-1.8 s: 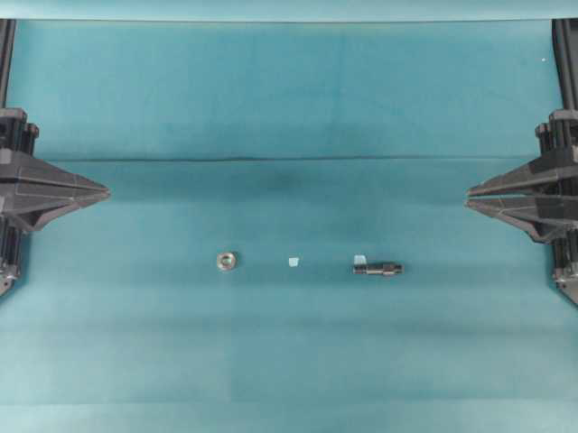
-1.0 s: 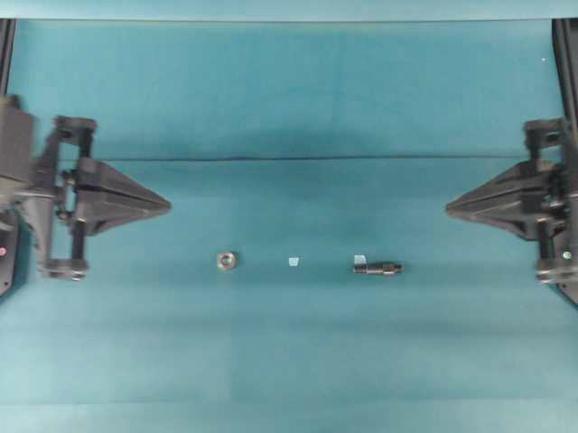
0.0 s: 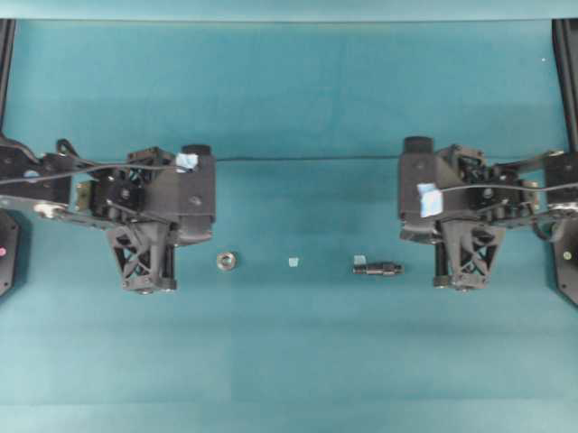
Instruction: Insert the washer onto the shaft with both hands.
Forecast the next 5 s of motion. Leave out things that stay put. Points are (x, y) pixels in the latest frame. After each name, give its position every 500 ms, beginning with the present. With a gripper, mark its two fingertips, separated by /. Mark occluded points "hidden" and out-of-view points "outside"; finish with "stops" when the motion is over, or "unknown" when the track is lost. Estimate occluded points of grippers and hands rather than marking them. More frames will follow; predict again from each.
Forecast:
robot's left gripper: (209, 238)/(209, 239) (218, 241)/(218, 243) (226, 217)/(226, 273) (230, 223)/(230, 277) (234, 229)/(234, 281) (235, 238)/(234, 289) (237, 240)/(236, 290) (237, 239)/(236, 290) (237, 234)/(237, 285) (238, 238)/(237, 288) (237, 249)/(237, 282)
robot's right gripper: (405, 234)/(405, 234) (395, 239)/(395, 237) (395, 270)/(392, 211) (390, 278)/(387, 217) (392, 291)/(387, 231) (388, 297)/(382, 239) (391, 298)/(386, 241) (391, 299)/(386, 242) (390, 296)/(386, 240) (390, 294)/(386, 241) (390, 285)/(387, 249)

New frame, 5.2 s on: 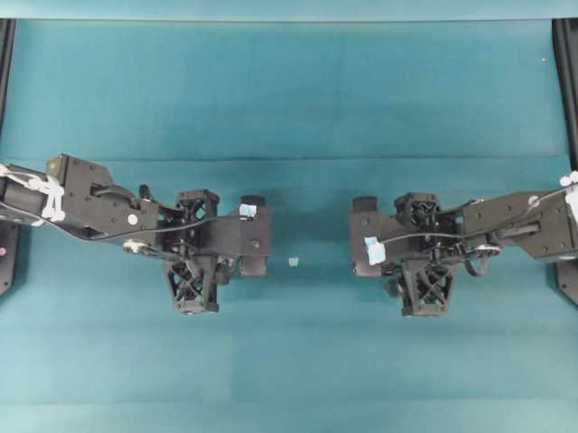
silver metal washer: (226, 262) (226, 262) (226, 262) hidden hidden hidden (259, 256) (271, 253) (282, 252) (289, 261) (301, 262)
dark metal shaft: (377, 269) (377, 268) (377, 268) (374, 267) (370, 265) (363, 261) (355, 258) (350, 260) (344, 262) (339, 265) (337, 270)
robot's left gripper: (237, 255)/(237, 275) (237, 255)/(237, 275) (237, 255)/(237, 275) (237, 255)/(237, 275) (246, 251)/(245, 271) (255, 249)/(255, 269) (266, 245)/(266, 266) (282, 239)/(281, 261) (285, 243)/(285, 264) (293, 249)/(293, 271) (306, 251)/(306, 272)
robot's right gripper: (389, 275)/(388, 260) (390, 270)/(390, 265) (390, 270)/(390, 265) (390, 270)/(389, 265) (380, 266)/(379, 261) (372, 265)/(372, 260) (367, 264)/(367, 259) (362, 266)/(362, 261) (356, 266)/(356, 261) (351, 271)/(351, 266) (349, 275)/(349, 270)

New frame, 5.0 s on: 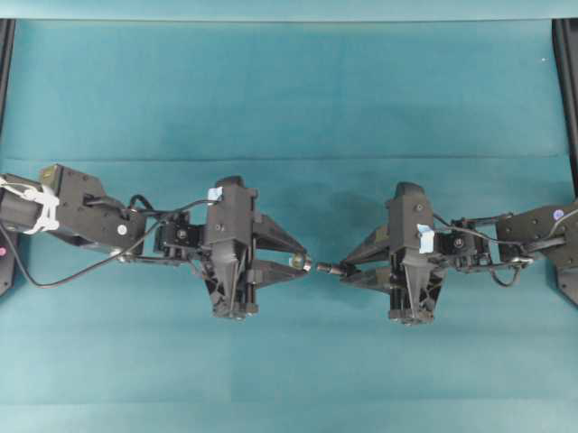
silver metal washer: (301, 262) (304, 263) (309, 264) (312, 270) (315, 272) (323, 273) stops
dark metal shaft: (337, 270) (334, 269) (332, 270) (331, 272) (326, 272) (331, 275) (331, 275) (329, 275) stops
robot's left gripper: (306, 251)/(306, 272) (309, 253)/(309, 274) (314, 254)/(314, 276) (317, 260)/(316, 282) (320, 261)/(320, 283) (326, 265)/(326, 286) (334, 268)/(334, 289) (332, 269)/(332, 291) (329, 270)/(329, 291) (325, 261)/(326, 302) (318, 260)/(318, 302)
robot's right gripper: (349, 275)/(349, 270) (347, 276)/(347, 271) (346, 277)/(345, 271) (346, 277)/(345, 272) (338, 278)/(338, 273) stops

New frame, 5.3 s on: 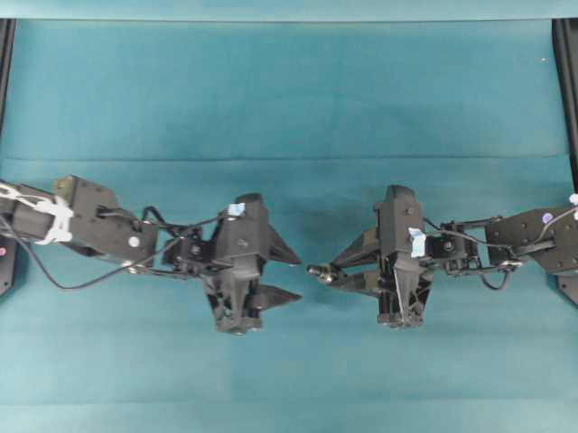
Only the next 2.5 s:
robot's left gripper: (302, 261)/(302, 301) (260, 255)/(259, 296) (223, 251)/(222, 292) stops

